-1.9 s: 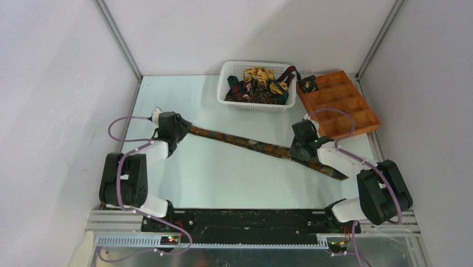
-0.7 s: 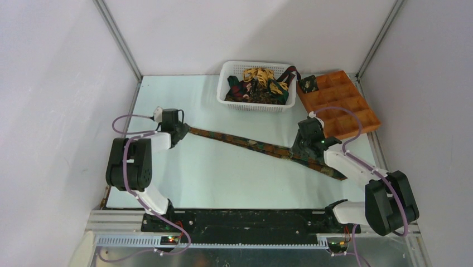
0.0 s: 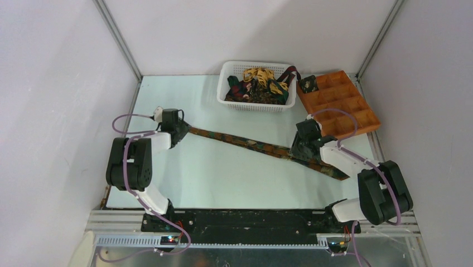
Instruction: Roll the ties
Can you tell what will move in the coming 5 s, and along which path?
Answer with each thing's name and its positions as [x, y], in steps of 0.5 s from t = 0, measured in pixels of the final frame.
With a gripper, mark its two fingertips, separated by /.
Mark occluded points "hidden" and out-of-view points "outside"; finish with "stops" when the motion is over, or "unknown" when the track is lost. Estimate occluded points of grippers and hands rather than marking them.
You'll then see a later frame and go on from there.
brown and green patterned tie: [276, 150] [277, 151] [287, 155] [308, 161] [310, 163] stops
robot's left gripper: [183, 132]/[188, 126] [183, 130]/[188, 124] [185, 131]/[190, 125] [185, 130]/[189, 124] [184, 130]/[192, 121] [181, 122]/[193, 110] [164, 113]/[177, 98] [158, 116]/[169, 101] [190, 125]/[203, 115] [196, 130]/[206, 124] [201, 135]/[208, 131]
robot's right gripper: [291, 153]/[296, 155] [294, 155]/[294, 155] [312, 159]/[312, 159] [331, 165]/[332, 165] [319, 155]/[329, 162] [283, 132]/[301, 137] [267, 120]/[285, 124] [270, 117]/[287, 121] [260, 113]/[260, 113] [240, 124]/[240, 124] [227, 134]/[227, 134]

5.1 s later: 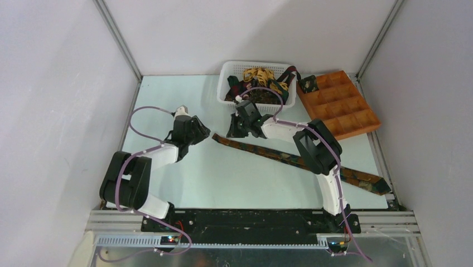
robot's left gripper: [202, 134]/[209, 130] [203, 134]/[207, 133] [204, 137]/[205, 136] [206, 139]/[208, 138] [209, 138]/[210, 138] [216, 135]/[216, 134] [222, 133]/[222, 133] [211, 136]/[211, 136] [214, 136]/[214, 136] [219, 137]/[219, 137] [224, 136]/[224, 136]

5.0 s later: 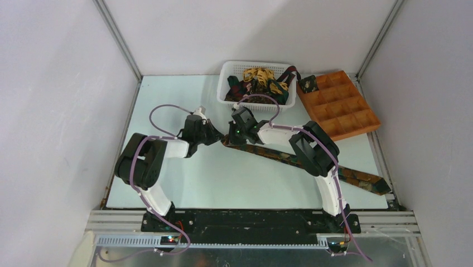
robot's left gripper: [224, 136]/[224, 136] [228, 134]/[228, 134] [232, 136]/[232, 136] [234, 137]/[234, 137] [238, 140]/[238, 140] [240, 145]/[240, 145] [240, 144]/[240, 144] [240, 144]/[240, 144] [236, 143]/[241, 141] [228, 144]/[236, 141] [231, 145]/[234, 145]
robot's right gripper: [227, 143]/[227, 143] [227, 144]/[227, 144] [230, 144]/[230, 144] [234, 142]/[236, 142] [242, 135]/[243, 135] [245, 137]/[246, 137] [240, 146]/[240, 146] stops

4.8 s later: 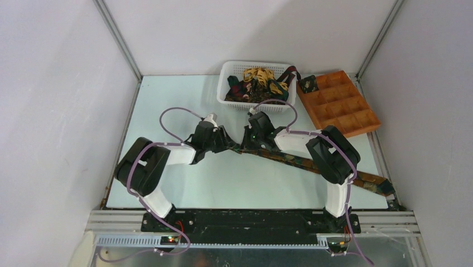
robot's right gripper: [241, 148]/[241, 148] [239, 144]/[246, 144] [243, 125]/[255, 118] [249, 119]/[265, 106] [236, 146]/[246, 130] [235, 151]/[244, 136] [240, 150]/[246, 138] [240, 148]/[244, 141] [239, 149]/[243, 140] [235, 143]/[243, 132] [239, 135]/[240, 135]

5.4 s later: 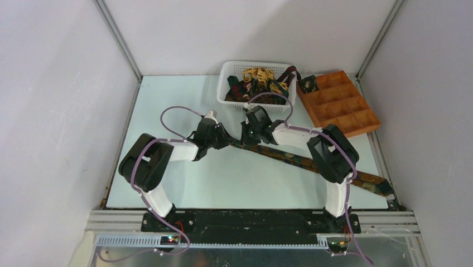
robot's left gripper: [232, 141]/[235, 140] [229, 142]/[236, 139] [225, 142]/[233, 139] [223, 142]/[223, 142] [225, 145]/[225, 145] [228, 146]/[228, 146] [231, 149]/[231, 149] [234, 144]/[234, 144] stops
robot's right gripper: [241, 144]/[241, 144] [242, 146]/[242, 146] [242, 146]/[242, 146] [241, 145]/[242, 145] [240, 142]/[241, 142] [240, 140]/[241, 140] [240, 139]/[241, 139] [240, 139]/[242, 139] [241, 141]/[242, 141] [240, 137]/[242, 137] [233, 126]/[235, 125]

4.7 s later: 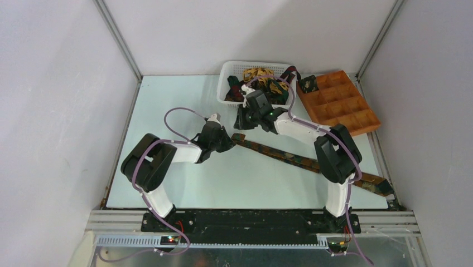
robot's left gripper: [235, 144]/[235, 144] [235, 144]/[235, 144] [235, 144]/[235, 144] [235, 143]/[235, 143] [236, 142]/[236, 142] [237, 142]/[237, 142] [235, 144]/[235, 144] [232, 146]/[232, 146] [225, 143]/[225, 143] [211, 146]/[211, 146] [211, 144]/[211, 144]

